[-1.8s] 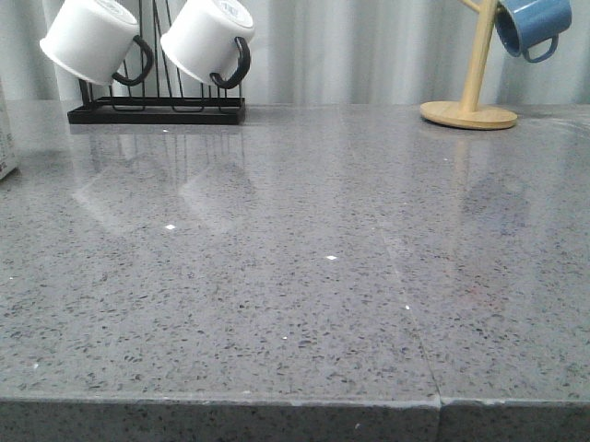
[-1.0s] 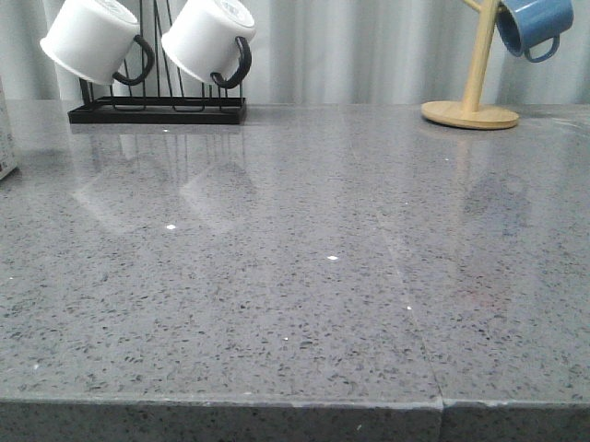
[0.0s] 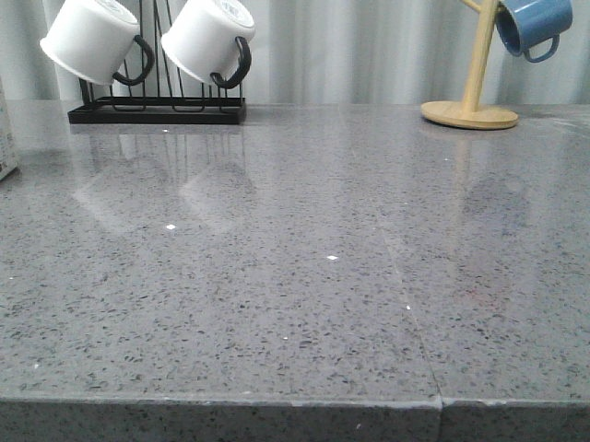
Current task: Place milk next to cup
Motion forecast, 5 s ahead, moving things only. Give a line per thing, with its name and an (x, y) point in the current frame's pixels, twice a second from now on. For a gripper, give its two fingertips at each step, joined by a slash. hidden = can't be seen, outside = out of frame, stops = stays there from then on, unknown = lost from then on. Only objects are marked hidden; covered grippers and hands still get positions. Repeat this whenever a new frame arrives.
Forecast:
white ribbed cup: hidden hidden hidden hidden hidden hidden (520, 106) (460, 110) (415, 124) (414, 132) (415, 133)
robot's right gripper: outside outside outside outside outside outside outside (483, 85)/(488, 85) (460, 108)/(465, 108) (455, 111)/(480, 114) (541, 130)/(557, 131)

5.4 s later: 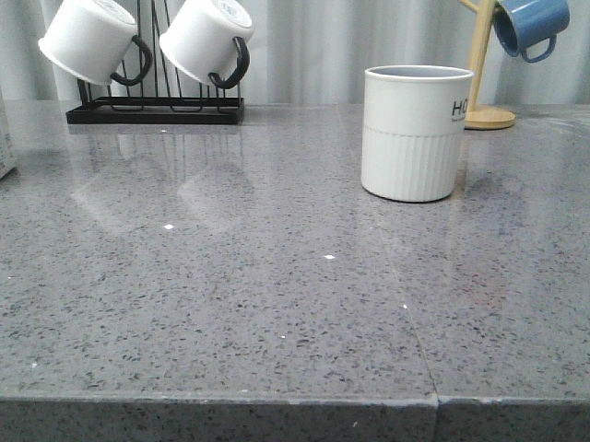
blue and white milk carton: (5, 138) (5, 138) (5, 138) (5, 138) (5, 138) (5, 137) (14, 110) (155, 76) (283, 82) (309, 91) (310, 92)

